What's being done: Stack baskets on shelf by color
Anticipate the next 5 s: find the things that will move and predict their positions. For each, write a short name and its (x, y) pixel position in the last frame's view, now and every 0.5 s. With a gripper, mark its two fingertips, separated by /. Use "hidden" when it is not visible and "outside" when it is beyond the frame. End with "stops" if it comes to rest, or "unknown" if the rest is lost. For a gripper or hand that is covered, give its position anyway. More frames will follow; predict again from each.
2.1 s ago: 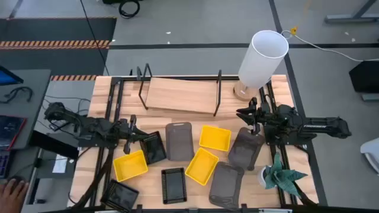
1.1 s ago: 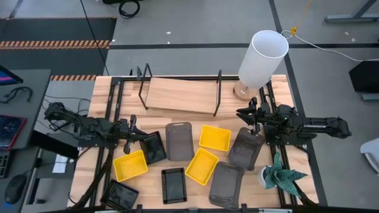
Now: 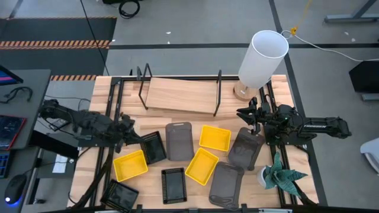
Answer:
black basket: (120, 196) (120, 196) (120, 196) (120, 196) (120, 196) (120, 196) (120, 196) (127, 189) (144, 173) (152, 151) (147, 140)
robot's left gripper: (144, 142)/(144, 142) (142, 163)/(142, 163) (144, 176)/(143, 177) (143, 185)/(142, 192) (137, 187)/(135, 195) (133, 187)/(130, 194) (131, 190)/(131, 190) (137, 187)/(137, 187) (151, 157)/(151, 157) (157, 138)/(157, 138) (159, 142)/(158, 142)

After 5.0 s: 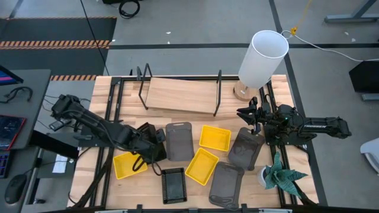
black basket: (147, 140) (151, 145) stops
black basket: (174, 186) (174, 186) (174, 186) (174, 186) (174, 186) (173, 186) (172, 186) (169, 185) (162, 170) (151, 154) (149, 143)
robot's left gripper: (159, 142)/(158, 142) (157, 147)/(157, 148) (159, 144)/(155, 147) (164, 156)/(161, 160) (166, 175)/(161, 179) (168, 183)/(162, 185) (163, 189)/(162, 189) (160, 188)/(160, 188) (152, 174)/(152, 174) (143, 158)/(143, 159) (142, 148)/(141, 148)

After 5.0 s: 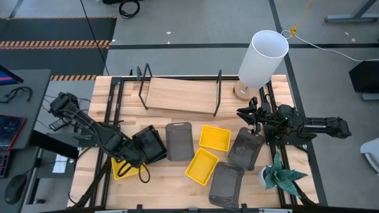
black basket: (152, 147) (152, 147) (152, 147) (152, 147) (152, 147) (152, 147) (152, 147) (153, 147) (152, 147) (151, 144) (153, 127)
black basket: (152, 147) (152, 147) (152, 148) (152, 148) (152, 148) (152, 148) (152, 148) (153, 147) (152, 147) (151, 145) (153, 127)
black basket: (149, 143) (150, 146) (152, 147) (152, 147) (152, 147) (152, 147) (152, 147) (153, 147) (152, 147) (151, 144) (153, 126)
robot's left gripper: (142, 148)/(141, 148) (143, 150)/(142, 150) (146, 151)/(143, 153) (155, 156)/(155, 159) (157, 154)/(160, 157) (156, 162)/(158, 165) (159, 160)/(161, 162) (158, 160)/(161, 165) (154, 161)/(155, 162) (151, 163)/(151, 163) (151, 142)/(151, 143)

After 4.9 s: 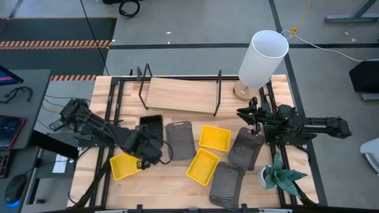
black basket: (151, 131) (160, 109) (162, 89) (160, 85) (156, 89) stops
black basket: (151, 131) (160, 110) (162, 89) (160, 86) (156, 90) stops
black basket: (151, 131) (160, 109) (162, 88) (160, 85) (156, 89) stops
robot's left gripper: (149, 147)/(149, 147) (156, 123)/(156, 124) (159, 102)/(159, 102) (158, 97)/(158, 98) (152, 101)/(152, 102) (152, 96)/(152, 101) (160, 108)/(160, 114) (151, 145)/(150, 151) (171, 159)/(171, 165) (193, 172)/(192, 178) (196, 174)/(193, 183)

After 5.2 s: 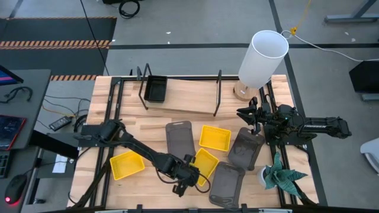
yellow basket: (202, 167) (198, 167) (207, 147) (210, 144) (213, 141) (213, 139) (211, 140) (210, 141) (209, 141) stops
yellow basket: (215, 138) (215, 138) (215, 138) (215, 138) (215, 139) (213, 139) (211, 140) (210, 141) stops
gray basket: (181, 140) (172, 137) stops
robot's left gripper: (193, 175)/(191, 181) (189, 179)/(189, 179) (195, 158)/(195, 158) (195, 136)/(195, 136) (202, 131)/(201, 131) (201, 133)/(201, 133) (198, 138)/(197, 138) (199, 138)/(193, 140) (199, 141)/(192, 142) (202, 140)/(196, 141) (194, 143)/(194, 143)

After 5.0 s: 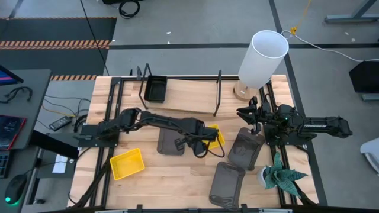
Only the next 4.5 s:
yellow basket: (207, 139) (198, 121) (188, 103) (180, 86) (176, 92) stops
yellow basket: (207, 140) (198, 121) (188, 103) (180, 87) (176, 93) stops
robot's left gripper: (194, 143)/(194, 143) (188, 137)/(188, 137) (183, 109)/(183, 109) (180, 98)/(180, 99) (175, 103)/(175, 104) (173, 103)/(173, 107) (180, 100)/(180, 107) (165, 128)/(164, 134) (140, 153)/(140, 158) (136, 157)/(136, 162)

